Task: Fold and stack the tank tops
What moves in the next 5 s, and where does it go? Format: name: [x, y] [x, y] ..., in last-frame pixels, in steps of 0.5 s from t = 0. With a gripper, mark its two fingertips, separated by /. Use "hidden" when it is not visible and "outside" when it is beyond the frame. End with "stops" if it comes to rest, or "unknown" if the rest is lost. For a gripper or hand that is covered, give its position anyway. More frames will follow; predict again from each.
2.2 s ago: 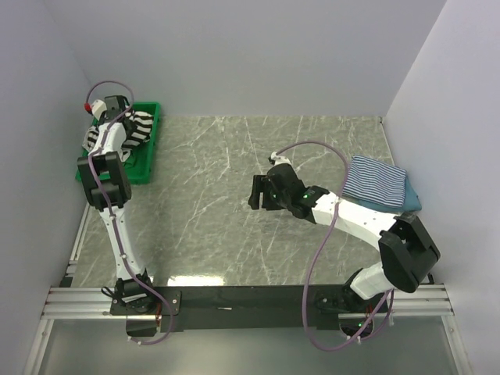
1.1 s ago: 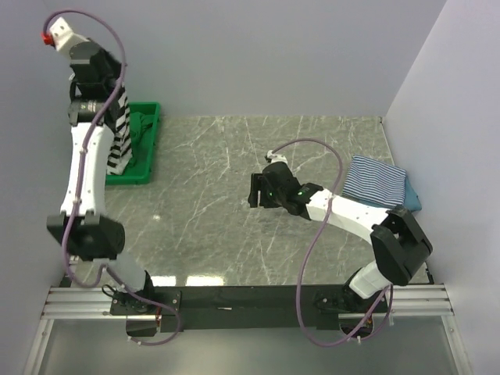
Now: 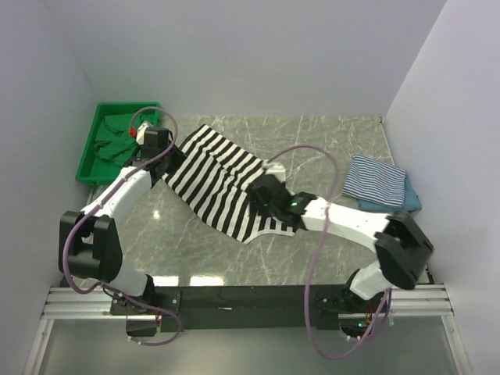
black and white striped tank top: [226, 186] [238, 191] [250, 196] [255, 194] [253, 190] [253, 190] [254, 188] [256, 184] [252, 183] [246, 185] [254, 179]
robot's left gripper: [179, 163]/[185, 156] [186, 173]/[187, 172] [218, 199]/[218, 199] [255, 218]/[261, 216] [205, 215]/[215, 210] [190, 236]/[200, 231] [199, 226]/[199, 226] [214, 195]/[214, 195] [187, 200]/[187, 200] [183, 189]/[183, 189] [190, 190]/[190, 190]
robot's right gripper: [251, 207]/[269, 206] [245, 221]/[259, 221] [273, 187]/[286, 192] [272, 152]/[288, 155] [296, 186]/[314, 191] [288, 223]/[305, 228] [284, 230]/[292, 233] [306, 204]/[306, 204] [298, 220]/[311, 221] [275, 228]/[289, 233] [283, 222]/[283, 222]

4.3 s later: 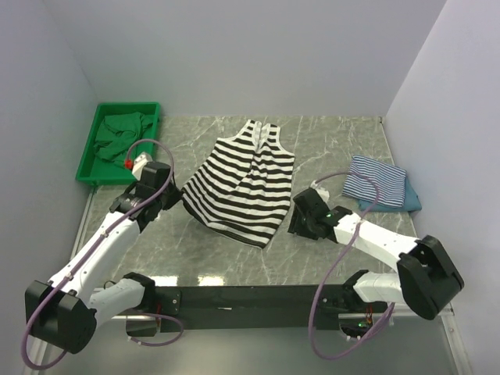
black and white striped tank top: [244, 187] [251, 181] [259, 175] [250, 188] [247, 188] [245, 188] [246, 189] [249, 188] [246, 188] [240, 146] [245, 134]
robot's left gripper: [180, 192]/[180, 192] [184, 190]/[184, 190] [202, 184]/[202, 184] [185, 209]/[185, 209] [176, 209]/[176, 209] [176, 209]/[176, 209] [177, 209]/[177, 209] [174, 202]/[174, 202] [137, 149]/[137, 149] [178, 67]/[178, 67] [166, 77]/[166, 77]
robot's right gripper: [289, 229]/[301, 233] [272, 226]/[272, 226] [302, 174]/[302, 174] [284, 218]/[297, 217] [292, 218]/[299, 219] [284, 211]/[291, 211] [280, 210]/[283, 211] [297, 207]/[297, 207] [350, 155]/[350, 155] [308, 72]/[308, 72] [317, 88]/[317, 88]

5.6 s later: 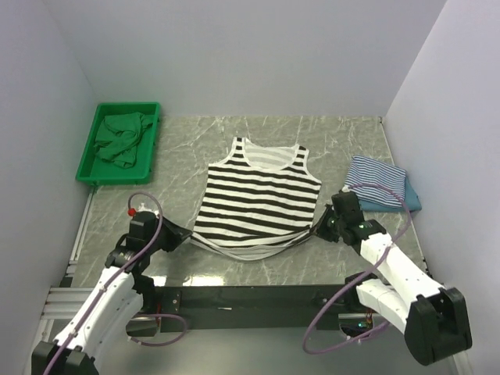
black and white striped tank top: [258, 201] [257, 210] [257, 214] stops
robot's left gripper: [190, 233]/[191, 232] [185, 219]/[191, 213] [208, 194]/[210, 192] [212, 186]/[214, 184] [206, 193]/[209, 189] [188, 166]/[193, 160] [183, 169]/[189, 164] [183, 170]/[189, 165] [184, 172]/[190, 168] [186, 177]/[192, 172] [194, 188]/[200, 183]
robot's right gripper: [311, 231]/[311, 231] [314, 232]/[321, 237] [301, 187]/[309, 193] [292, 170]/[300, 174] [279, 148]/[289, 152] [273, 131]/[287, 135] [214, 246]/[228, 244] [190, 276]/[203, 272] [195, 274]/[201, 273] [209, 277]/[209, 277] [207, 272]/[207, 272]

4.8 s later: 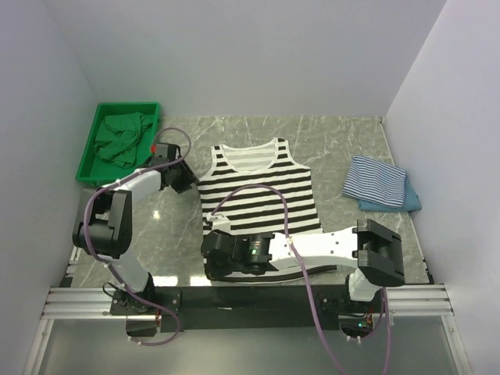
black and white striped tank top: [259, 214] [259, 216] [251, 212] [256, 208] [260, 209] [255, 210] [247, 210] stops
robot's left gripper: [192, 186]/[199, 181] [198, 184]/[200, 182] [191, 174]/[191, 174] [209, 160]/[209, 160] [227, 166]/[227, 166] [193, 163]/[193, 163] [181, 177]/[189, 170] [166, 203]/[176, 192] [172, 244]/[183, 233] [171, 267]/[185, 256] [176, 276]/[187, 269]
robot's right gripper: [207, 271]/[207, 271] [215, 273]/[215, 273] [213, 269]/[213, 269] [232, 261]/[232, 261] [247, 265]/[247, 265] [210, 253]/[210, 253] [207, 268]/[221, 261] [274, 240]/[289, 241] [300, 251]/[312, 258] [298, 259]/[310, 267] [299, 261]/[311, 268]

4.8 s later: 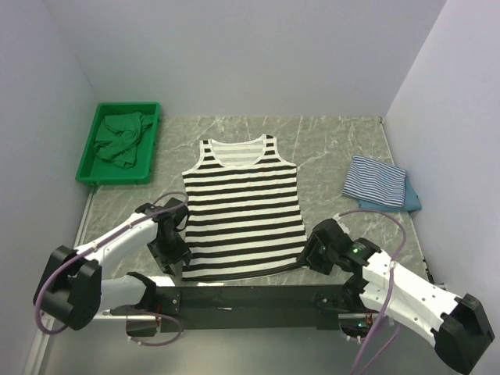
black and white striped tank top: [244, 211] [245, 211] [246, 211] [246, 207] [244, 196] [244, 172] [245, 169] [245, 170] [247, 166] [249, 164] [255, 178]
robot's left gripper: [175, 275]/[187, 267] [183, 273]/[185, 272] [189, 240]/[189, 240] [190, 249]/[202, 241] [192, 226]/[193, 225] [196, 171]/[196, 171] [181, 196]/[189, 189] [183, 217]/[192, 211] [192, 214]/[192, 214] [191, 191]/[191, 191] [200, 231]/[206, 227]
robot's right gripper: [298, 260]/[310, 268] [300, 263]/[310, 268] [312, 260]/[312, 260] [310, 248]/[310, 248] [299, 236]/[299, 236] [295, 199]/[295, 199] [299, 210]/[299, 210] [297, 205]/[297, 205] [301, 201]/[301, 201] [313, 201]/[313, 201] [315, 226]/[325, 229]

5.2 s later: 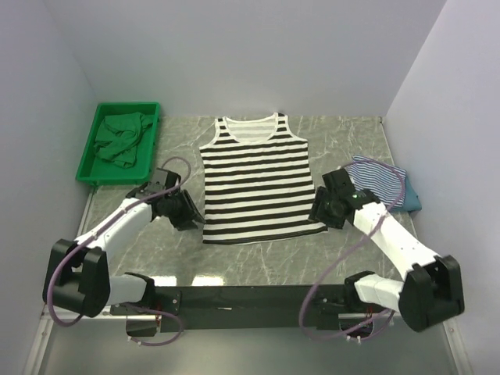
black and white striped tank top: [257, 183] [257, 183] [257, 183] [257, 184] [258, 188] [259, 196] [257, 198] [241, 202] [245, 202] [248, 203] [250, 204]
robot's left gripper: [197, 226]/[205, 221] [189, 175]/[193, 171] [185, 167]/[188, 163] [184, 169]/[187, 166] [186, 183]/[191, 177] [189, 188]/[195, 182] [192, 179]/[192, 178] [177, 172]/[177, 172] [203, 159]/[203, 159] [219, 164]/[219, 164] [224, 163]/[224, 163]
robot's right gripper: [310, 219]/[324, 224] [225, 221]/[236, 220] [200, 242]/[210, 240] [201, 240]/[206, 239] [223, 260]/[223, 260] [227, 268]/[227, 268] [227, 271]/[227, 271] [199, 270]/[199, 270] [224, 261]/[224, 261] [238, 266]/[238, 266] [245, 262]/[245, 262]

